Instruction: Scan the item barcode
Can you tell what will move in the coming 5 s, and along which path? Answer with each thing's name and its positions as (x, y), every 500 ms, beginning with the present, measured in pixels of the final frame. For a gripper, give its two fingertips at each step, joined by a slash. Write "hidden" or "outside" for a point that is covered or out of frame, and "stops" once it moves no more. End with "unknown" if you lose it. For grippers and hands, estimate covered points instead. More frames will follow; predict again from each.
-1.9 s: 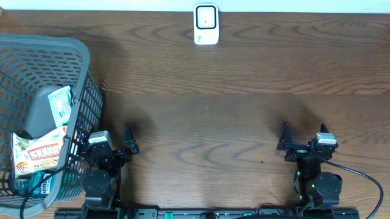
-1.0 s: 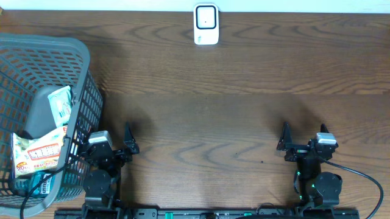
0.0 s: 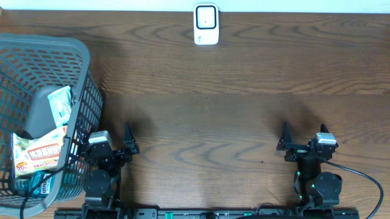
robot's left gripper: (94, 130)/(126, 124) (94, 130)/(126, 124) (94, 130)/(126, 124) (94, 130)/(126, 124) (94, 129)/(126, 124) (99, 132)/(132, 129) (97, 129)/(131, 126) (90, 120)/(126, 117) (111, 114)/(145, 118) (112, 105)/(146, 106) (92, 84)/(130, 78)

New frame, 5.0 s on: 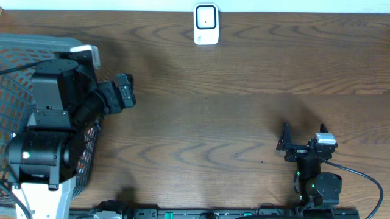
white and yellow snack bag: hidden (44, 151) (44, 151) (44, 151) (44, 151) (44, 151) (43, 149) (41, 147) (32, 127) (29, 88) (82, 81)
robot's left gripper: (92, 84)/(130, 78) (55, 96)/(91, 77) (20, 113)/(49, 82) (19, 139)/(35, 104) (37, 159)/(44, 127) (49, 162)/(53, 132) (54, 151)/(55, 149) (52, 146)/(52, 145) (31, 131)/(32, 129) (33, 92)/(34, 91) (75, 72)/(75, 72)

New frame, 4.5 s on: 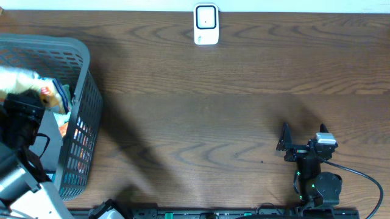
white and yellow snack bag: (29, 88) (82, 81) (135, 74) (180, 89) (211, 112) stops
robot's left gripper: (33, 92)/(34, 91) (75, 72)/(75, 72) (135, 74)/(136, 74) (195, 105)/(196, 105) (202, 112)/(214, 119) (177, 79)/(208, 93) (33, 92)/(81, 77) (2, 131)/(25, 95) (36, 122)/(61, 100) (53, 127)/(76, 109) (62, 120)/(70, 114)

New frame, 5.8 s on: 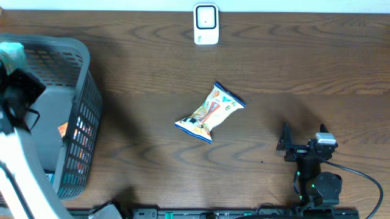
light teal wipes packet: (13, 61) (86, 59) (142, 66) (173, 81) (184, 100) stops
small orange packet: (68, 131) hidden hidden (68, 131) (68, 131) hidden hidden hidden hidden (68, 131) (63, 123)
robot's left gripper: (24, 87)/(32, 79) (89, 75)/(99, 71) (149, 88)/(158, 87) (165, 98)/(174, 97) (161, 106)/(187, 105) (138, 90)/(171, 90) (79, 99)/(123, 95) (15, 135)/(50, 103) (38, 141)/(43, 107) (66, 143)/(69, 115) (75, 139)/(76, 123)

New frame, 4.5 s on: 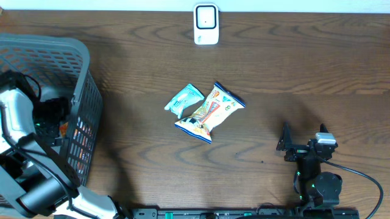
white and yellow snack bag: (211, 113) (211, 113) (211, 113) (211, 113) (211, 113) (211, 113) (210, 112) (207, 111) (204, 109) stops
light teal wipes packet: (184, 100) (184, 100) (184, 100) (184, 100) (184, 100) (184, 100) (184, 99) (182, 97) (181, 94) stops
small orange packet: (68, 131) (63, 123) (59, 116) (63, 108) (105, 98) (146, 88) (184, 91) (199, 111) (215, 131) (218, 135) (218, 135)
robot's left gripper: (66, 143)/(69, 115) (75, 139)/(76, 123) (73, 128)/(75, 118) (44, 111)/(47, 99) (44, 103)/(49, 92) (107, 79)/(116, 75) (207, 108)/(218, 110) (219, 132)/(229, 134) (209, 130)/(232, 136) (191, 110)/(219, 116) (142, 81)/(178, 82)

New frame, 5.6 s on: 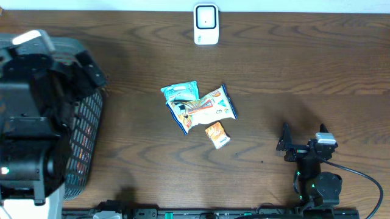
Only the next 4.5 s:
blue mouthwash bottle: hidden (37, 184) (37, 184) (37, 184) (37, 184) (37, 184) hidden hidden hidden (44, 150)
robot's left gripper: (42, 73)/(83, 54) (12, 114)/(38, 80) (20, 126)/(37, 92) (25, 132)/(41, 100) (31, 146)/(42, 114) (40, 177)/(45, 145) (43, 193)/(47, 163) (52, 195)/(55, 166) (52, 184)/(53, 166) (57, 171)/(58, 152)

